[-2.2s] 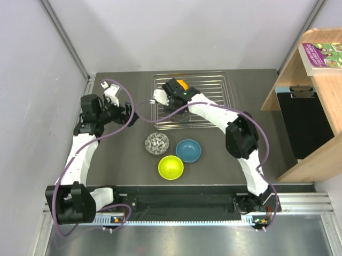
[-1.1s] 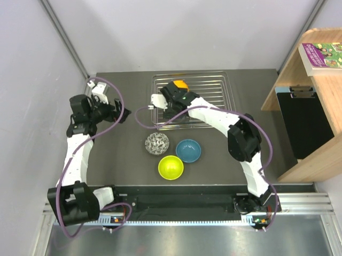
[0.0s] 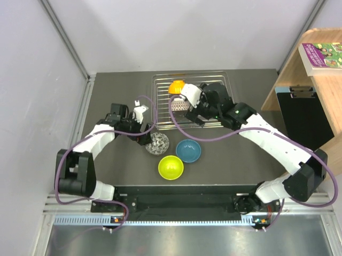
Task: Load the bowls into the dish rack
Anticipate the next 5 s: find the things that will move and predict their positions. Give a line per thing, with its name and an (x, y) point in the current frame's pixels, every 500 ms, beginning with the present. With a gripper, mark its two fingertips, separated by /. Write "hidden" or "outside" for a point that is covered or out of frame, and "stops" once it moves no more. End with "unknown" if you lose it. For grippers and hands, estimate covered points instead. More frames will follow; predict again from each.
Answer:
pink bowl with black-and-white floral interior: (157, 143) (157, 144) (151, 142) (144, 129) (154, 122) (162, 122) (164, 121) (165, 122) (165, 124) (166, 125) (169, 120)
robot's left gripper: (141, 133)/(152, 141) (148, 139)/(154, 143) (151, 141)/(151, 141) (136, 120)/(136, 120) (151, 111)/(152, 111) (161, 113)/(161, 113) (161, 109)/(161, 110) (162, 112)/(162, 112) (163, 114)/(163, 114) (161, 111)/(167, 118) (149, 103)/(161, 116)
robot's right gripper: (194, 116)/(205, 97) (195, 120)/(206, 101) (195, 120)/(206, 102) (182, 116)/(192, 99) (174, 121)/(179, 112) (174, 120)/(174, 116) (172, 124)/(170, 123) (171, 125)/(169, 124) (171, 125)/(169, 124) (171, 125)/(169, 125) (171, 121)/(171, 120)

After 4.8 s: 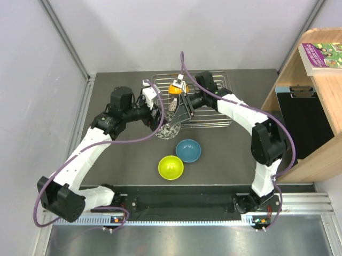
pink bowl with black-and-white floral interior: (167, 125) (173, 112) (196, 93) (208, 95) hidden hidden hidden hidden (212, 95) stops
robot's left gripper: (158, 107)/(168, 120) (134, 99)/(148, 110) (135, 119)/(148, 129) (134, 121)/(146, 131) (134, 121)/(147, 132) (134, 122)/(146, 132) (134, 122)/(146, 132) (133, 122)/(146, 132) (137, 128)/(148, 140) (152, 143)/(159, 158) (158, 150)/(164, 165)
robot's right gripper: (170, 124)/(170, 123) (176, 113)/(180, 111) (195, 96)/(204, 90) (210, 93)/(221, 86) (212, 96)/(221, 88) (210, 95)/(218, 86) (209, 94)/(217, 85) (206, 99)/(216, 86) (203, 102)/(214, 88) (206, 81)/(222, 68) (209, 88)/(226, 74)

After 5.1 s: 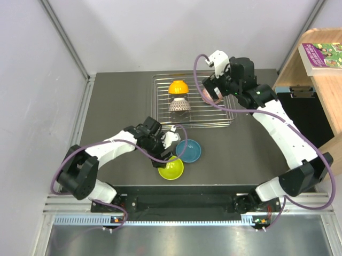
lime green bowl: (171, 167) (164, 161) (164, 148) (168, 130) (170, 127) (171, 124) (171, 124) (171, 125) (171, 126) (182, 116) (203, 100)
robot's left gripper: (160, 154)/(165, 167) (165, 162)/(165, 162) (162, 132)/(162, 133) (164, 119)/(164, 119) (167, 112)/(167, 112) (169, 113)/(169, 113) (169, 114)/(169, 114) (168, 114)/(168, 114) (164, 104)/(174, 121) (146, 97)/(159, 112) (149, 119)/(159, 133)
robot's right gripper: (209, 90)/(227, 76) (212, 91)/(229, 77) (203, 96)/(218, 87) (187, 112)/(192, 109) (184, 117)/(185, 116) (179, 122)/(179, 121) (177, 124)/(177, 123) (176, 125)/(176, 124) (175, 126)/(176, 126) (185, 116)/(189, 115) (203, 101)/(213, 97)

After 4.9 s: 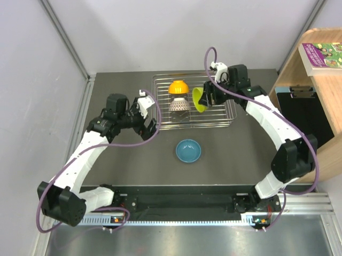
lime green bowl: (200, 100) (219, 103) (221, 107) (219, 109) (218, 110) (217, 111) stops
robot's left gripper: (149, 117)/(159, 132) (153, 128)/(161, 143) (154, 130)/(161, 145) (154, 131)/(161, 147) (154, 131)/(161, 147) (154, 132)/(161, 147) (154, 132)/(161, 148) (154, 132)/(161, 148) (167, 142)/(172, 157) (179, 140)/(184, 154) (182, 141)/(187, 154)
robot's right gripper: (200, 102)/(210, 98) (215, 105)/(227, 100) (218, 109)/(229, 104) (216, 111)/(227, 104) (214, 111)/(224, 104) (210, 114)/(222, 105) (208, 118)/(221, 106) (207, 119)/(221, 107) (203, 103)/(219, 92) (212, 98)/(229, 88) (212, 96)/(230, 86)

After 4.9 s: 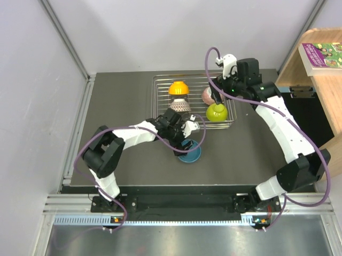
blue bowl: (188, 151) (185, 157) (181, 145) (184, 129) (185, 122) (185, 122) (186, 121) (186, 120) (187, 119) (191, 107) (201, 99)
robot's left gripper: (182, 141)/(187, 154) (184, 149)/(184, 149) (180, 136)/(180, 136) (181, 112)/(181, 112) (182, 108)/(182, 109) (182, 109)/(183, 109) (182, 110)/(182, 110) (181, 108)/(185, 114) (176, 102)/(185, 117) (148, 89)/(162, 101) (137, 102)/(151, 113)
robot's right gripper: (213, 96)/(230, 86) (212, 98)/(229, 88) (214, 97)/(229, 93) (201, 113)/(203, 113) (195, 120)/(193, 118) (192, 125)/(190, 125) (190, 124)/(188, 124) (189, 124)/(188, 124) (191, 122)/(190, 122) (194, 112)/(196, 111) (203, 103)/(208, 101)

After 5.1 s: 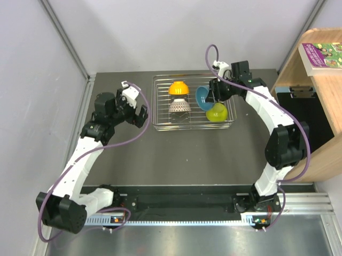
blue bowl: (205, 98) (210, 95) (208, 98) hidden hidden hidden (197, 104) (195, 106) stops
robot's left gripper: (134, 104)/(149, 114) (130, 110)/(145, 120) (125, 112)/(141, 121) (124, 112)/(140, 121) (123, 112)/(140, 121) (123, 112)/(139, 121) (123, 112)/(140, 121) (123, 113)/(140, 121) (123, 113)/(140, 121) (124, 115)/(141, 124) (117, 111)/(134, 121)
robot's right gripper: (206, 101)/(212, 98) (208, 99)/(215, 95) (201, 101)/(208, 96) (202, 102)/(208, 96) (202, 102)/(207, 96) (201, 102)/(206, 96) (197, 106)/(207, 94) (193, 113)/(202, 99) (194, 113)/(205, 100) (196, 101)/(208, 88) (231, 102)/(251, 88)

